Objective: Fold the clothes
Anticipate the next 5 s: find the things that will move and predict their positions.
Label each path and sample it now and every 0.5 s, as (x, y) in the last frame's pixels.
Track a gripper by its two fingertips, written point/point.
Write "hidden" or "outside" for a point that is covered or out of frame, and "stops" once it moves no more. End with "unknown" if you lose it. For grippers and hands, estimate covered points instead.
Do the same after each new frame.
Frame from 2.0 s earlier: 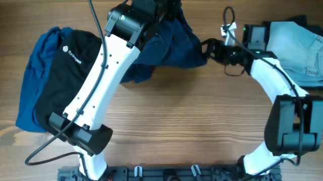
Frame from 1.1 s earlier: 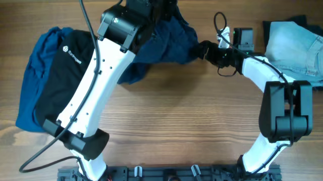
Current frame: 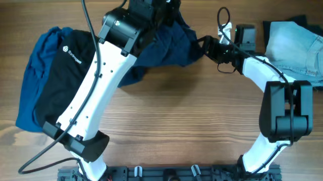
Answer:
dark blue shorts: (157, 45) (159, 39) (177, 33) (192, 40) (201, 68) (195, 61) (189, 54) (192, 65) (195, 74) (191, 68) (181, 60)
robot's left gripper: outside outside outside outside (129, 20)/(129, 20) (130, 14)/(130, 14) (130, 5)/(130, 5) (117, 18)/(117, 18) (124, 26)/(124, 26) (137, 21)/(137, 21) (109, 7)/(131, 1)
robot's right gripper: (192, 45)/(203, 52) (195, 53)/(195, 53) (245, 16)/(245, 16) (279, 21)/(280, 21) (290, 44)/(290, 44) (271, 29)/(271, 29) (262, 27)/(262, 27) (281, 51)/(283, 52) (288, 53)/(291, 54) (256, 26)/(256, 26) (229, 9)/(250, 14)

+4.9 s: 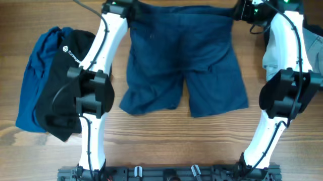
dark blue shorts: (184, 60) (173, 57) (169, 56) (169, 56) (169, 56) (169, 56) (170, 63) (171, 68) (171, 68) (171, 68) (172, 71)
robot's left gripper: (115, 12)/(133, 7) outside (117, 30)/(143, 29) (140, 59)/(165, 61) (156, 85)/(176, 89) (151, 92)/(168, 94) (163, 100)/(163, 100) (164, 106)/(165, 106) (168, 100)/(168, 100) (170, 99)/(170, 99) (171, 108)/(171, 108)
robot's right gripper: (229, 11)/(249, 16) (233, 12)/(256, 17) (234, 31)/(257, 39) (233, 34)/(257, 41) (233, 33)/(257, 39) (233, 33)/(257, 39) (234, 33)/(257, 39) (230, 28)/(252, 33) (198, 23)/(198, 23) (183, 32)/(183, 32) (182, 30)/(182, 30)

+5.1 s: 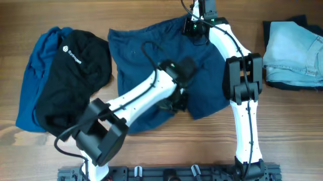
dark blue shorts: (172, 71) (176, 75) (180, 75) (181, 76) (182, 76) (182, 76) (182, 75) (181, 73) (174, 67) (176, 70) (176, 70)
robot's left gripper: (175, 112)/(175, 112) (175, 123)/(175, 123) (169, 122)/(192, 132) (141, 56)/(166, 55) (137, 44)/(158, 47) (145, 45)/(151, 46) (145, 41)/(147, 42) (134, 52)/(134, 52) (121, 65)/(121, 65) (127, 74)/(127, 74) (130, 65)/(130, 65)
robot's right gripper: (182, 29)/(182, 29) (185, 26)/(185, 26) (189, 26)/(189, 26) (201, 18)/(220, 27) (199, 40)/(215, 47) (204, 64)/(205, 64) (197, 78)/(198, 79) (194, 68)/(200, 71) (205, 40)/(213, 41) (198, 47)/(218, 51) (208, 59)/(231, 69)

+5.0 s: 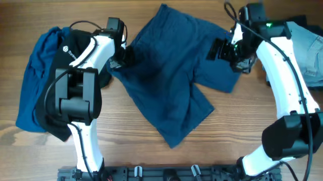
dark blue shorts: (176, 70) (176, 69) (176, 67) (177, 66) (177, 61) (186, 56) (191, 54) stops
robot's left gripper: (130, 65)/(130, 65) (132, 57)/(132, 57) (122, 44)/(139, 41) (118, 35)/(137, 32) (118, 35)/(137, 32) (118, 35)/(137, 32) (112, 44)/(135, 44) (114, 48)/(135, 55) (124, 54)/(139, 62) (131, 61)/(140, 67) (136, 66)/(136, 66)
robot's right gripper: (208, 59)/(231, 69) (204, 81)/(223, 93) (212, 83)/(212, 83) (213, 78)/(213, 79) (223, 54)/(223, 54) (227, 31)/(230, 32) (226, 26)/(247, 37) (216, 41)/(241, 51) (214, 56)/(240, 65) (214, 56)/(240, 65) (217, 53)/(240, 60)

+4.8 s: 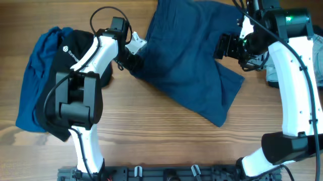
dark blue shorts: (191, 54) (193, 54) (193, 54) (193, 54) (193, 54) (192, 54) (189, 53) (182, 51) (175, 58) (171, 62) (171, 56)
robot's left gripper: (133, 64)/(139, 68) (135, 66)/(135, 66) (135, 64)/(135, 64) (134, 62)/(134, 62) (132, 62)/(132, 62) (132, 62)/(132, 62) (118, 62)/(118, 62) (112, 65)/(112, 65) (106, 55)/(106, 55) (112, 60)/(112, 60) (103, 51)/(103, 51)
robot's right gripper: (215, 56)/(240, 64) (240, 47)/(263, 60) (243, 96)/(261, 112) (216, 113)/(228, 123) (216, 120)/(222, 125) (219, 117)/(220, 118) (223, 114)/(223, 114) (237, 99)/(237, 99) (240, 87)/(240, 87) (243, 70)/(243, 71) (238, 28)/(238, 28)

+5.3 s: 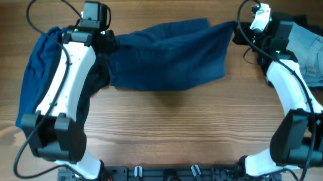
dark blue shorts: (169, 56) (164, 54) (163, 54) (163, 54) (163, 54) (163, 54) (163, 54) (165, 53) (176, 52) (179, 52) (181, 52)
robot's left gripper: (104, 46)/(104, 46) (100, 27)/(100, 27) (105, 31)/(105, 31) (80, 46)/(101, 38) (76, 39)/(99, 31) (107, 54)/(130, 48) (110, 55)/(134, 50) (110, 55)/(134, 50) (110, 55)/(134, 50) (115, 62)/(136, 55) (121, 58)/(139, 51)
robot's right gripper: (233, 24)/(233, 24) (225, 9)/(225, 9) (219, 14)/(219, 14) (215, 25)/(229, 27) (206, 30)/(222, 31) (205, 44)/(218, 45) (206, 52)/(217, 52) (210, 55)/(210, 55) (228, 50)/(228, 50) (227, 50)/(228, 50) (230, 51)/(230, 51)

